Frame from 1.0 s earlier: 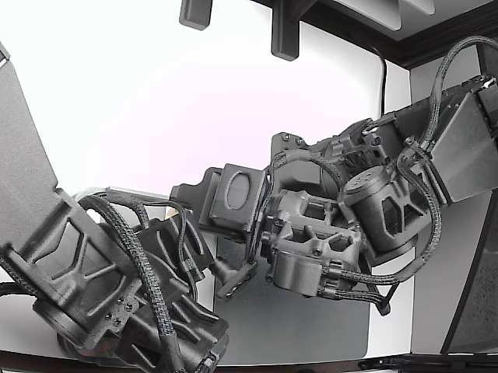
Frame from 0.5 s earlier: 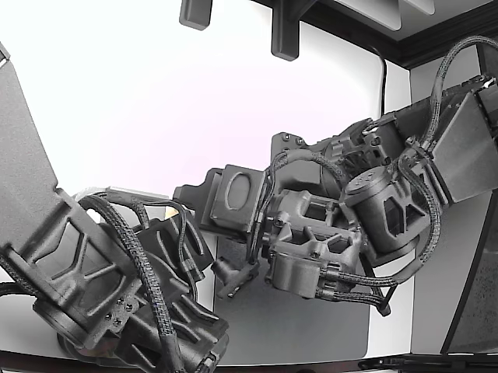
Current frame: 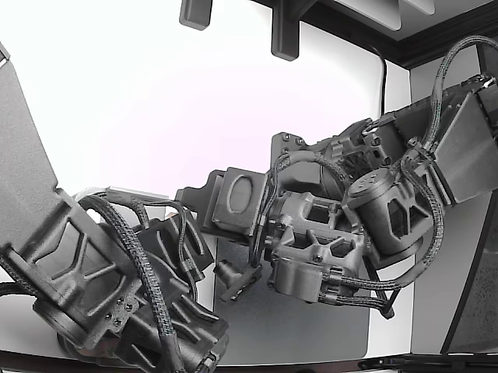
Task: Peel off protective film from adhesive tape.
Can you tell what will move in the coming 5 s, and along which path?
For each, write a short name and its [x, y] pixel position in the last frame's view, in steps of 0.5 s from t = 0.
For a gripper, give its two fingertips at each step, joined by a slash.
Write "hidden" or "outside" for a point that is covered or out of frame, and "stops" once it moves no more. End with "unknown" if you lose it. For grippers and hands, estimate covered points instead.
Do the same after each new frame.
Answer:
small protective film strip: [172, 214] [174, 217] [175, 218] hidden hidden hidden hidden hidden [216, 162] [237, 122] [241, 119]
right gripper: [175, 199]/[175, 205] [175, 201]/[175, 207] [174, 203]/[174, 209] [174, 204]/[174, 210] [175, 205]/[175, 211] [177, 205]/[177, 211] [180, 203]/[180, 209] [189, 186]/[190, 194] [209, 145]/[211, 160] [246, 77]/[234, 117] [249, 83]/[239, 118]

